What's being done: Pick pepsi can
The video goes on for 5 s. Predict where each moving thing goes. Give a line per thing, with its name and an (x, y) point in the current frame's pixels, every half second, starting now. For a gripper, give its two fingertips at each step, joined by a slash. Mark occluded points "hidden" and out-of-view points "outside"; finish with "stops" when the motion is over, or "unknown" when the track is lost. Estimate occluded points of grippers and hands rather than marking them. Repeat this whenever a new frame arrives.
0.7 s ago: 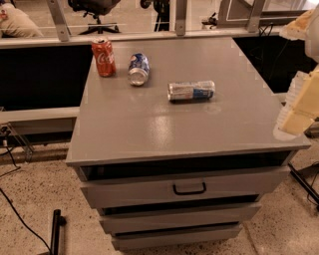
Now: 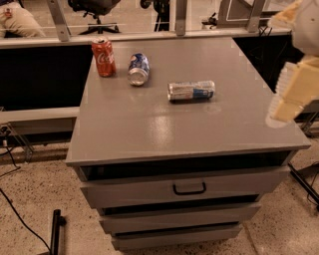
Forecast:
robot gripper with yellow fingers: (269, 24)/(272, 125) (240, 6)/(246, 89) (212, 0)/(221, 65) (205, 0)/(220, 63) (195, 0)/(221, 64) (180, 0)/(222, 65) (160, 5)/(219, 62) (154, 7)/(214, 60) (149, 12)/(213, 56) (144, 19)/(211, 52) (137, 26)/(204, 48)

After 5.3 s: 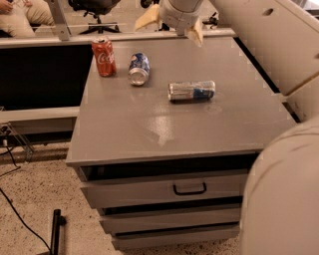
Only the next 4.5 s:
blue pepsi can: (139, 69) (139, 69) (139, 69) (139, 69) (139, 69) (139, 69) (139, 69) (145, 69) (146, 67) (149, 58)
robot gripper with yellow fingers: (135, 30)/(200, 46) (131, 36)/(195, 48) (128, 42)/(189, 51) (129, 48)/(187, 56) (129, 54)/(185, 60) (128, 59)/(181, 64) (126, 64)/(176, 68) (132, 69)/(165, 70) (132, 69)/(159, 68) (135, 59)/(162, 60)

